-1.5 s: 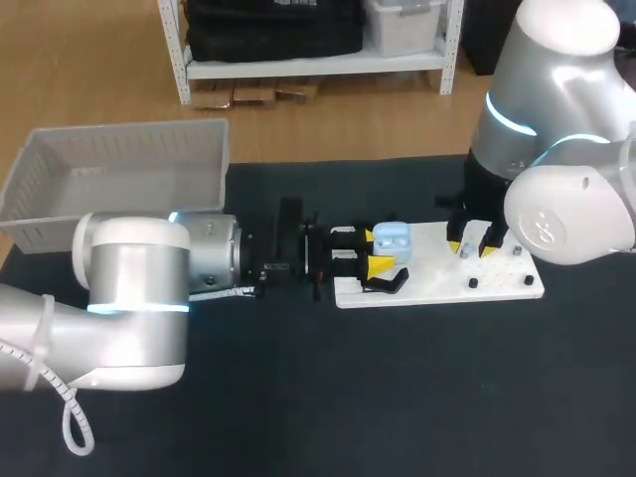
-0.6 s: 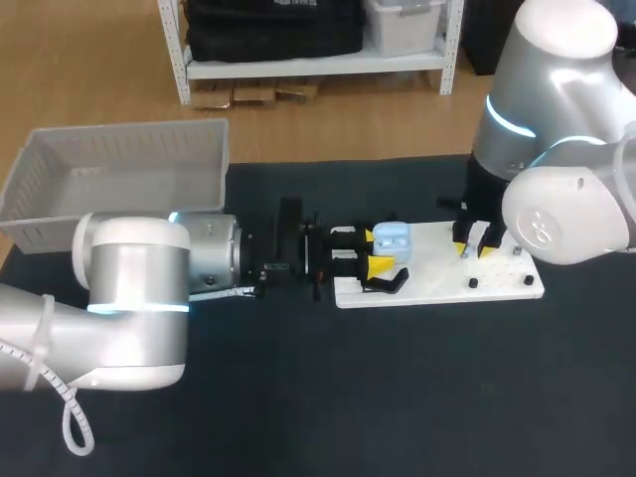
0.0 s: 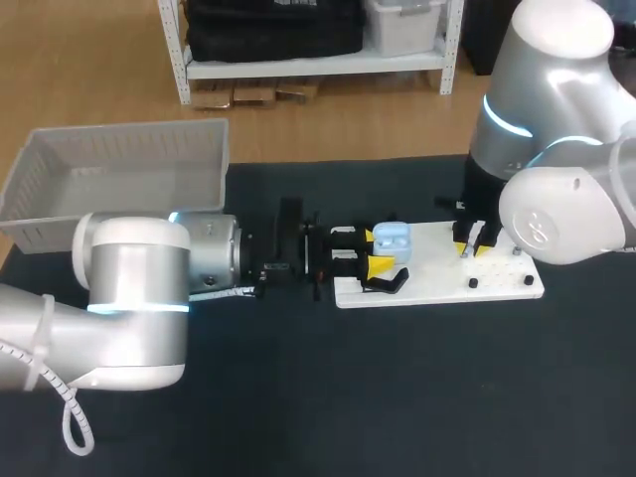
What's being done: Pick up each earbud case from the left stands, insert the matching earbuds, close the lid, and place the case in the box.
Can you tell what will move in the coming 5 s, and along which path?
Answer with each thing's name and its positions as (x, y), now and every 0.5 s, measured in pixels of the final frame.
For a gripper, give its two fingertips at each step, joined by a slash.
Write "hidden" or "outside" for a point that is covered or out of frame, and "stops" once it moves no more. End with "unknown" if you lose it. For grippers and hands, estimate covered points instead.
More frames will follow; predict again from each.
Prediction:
light blue earbud: (467, 249) (476, 219) (485, 188) (475, 190) (464, 184) (428, 196) (406, 207) (395, 216) (390, 225) (389, 233) (390, 233)
robot's right gripper: (465, 253)/(475, 255) (469, 238)/(479, 239) (480, 192)/(491, 193) (472, 196)/(484, 193) (461, 190)/(473, 186) (417, 197)/(427, 192) (396, 224)/(405, 218) (391, 223)/(400, 217) (383, 232)/(392, 226) (383, 239)/(392, 233) (383, 238)/(392, 232)

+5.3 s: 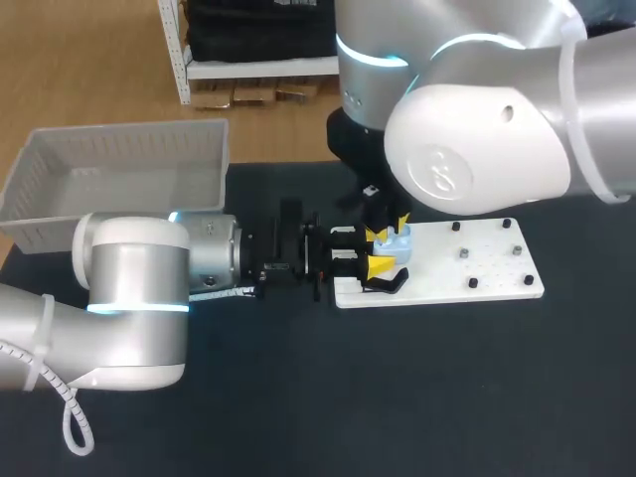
light blue earbud case: (392, 243) (392, 243) (392, 243) (392, 243) (392, 243) (392, 243) (392, 243) (392, 243) (392, 246) (353, 229) (277, 196)
robot's left gripper: (390, 246)/(392, 259) (390, 246)/(392, 259) (390, 246)/(392, 259) (390, 246)/(392, 259) (390, 246)/(392, 259) (390, 246)/(392, 259) (390, 246)/(392, 259) (390, 246)/(392, 259) (390, 246)/(392, 259) (380, 236)/(381, 249) (273, 192)/(277, 205)
robot's right gripper: (385, 239)/(394, 233) (385, 241)/(394, 235) (385, 241)/(394, 235) (384, 240)/(393, 235) (383, 243)/(392, 238) (379, 247)/(393, 237) (368, 229)/(416, 204) (403, 211)/(462, 201) (401, 233)/(459, 222) (420, 210)/(480, 199) (432, 214)/(492, 202)

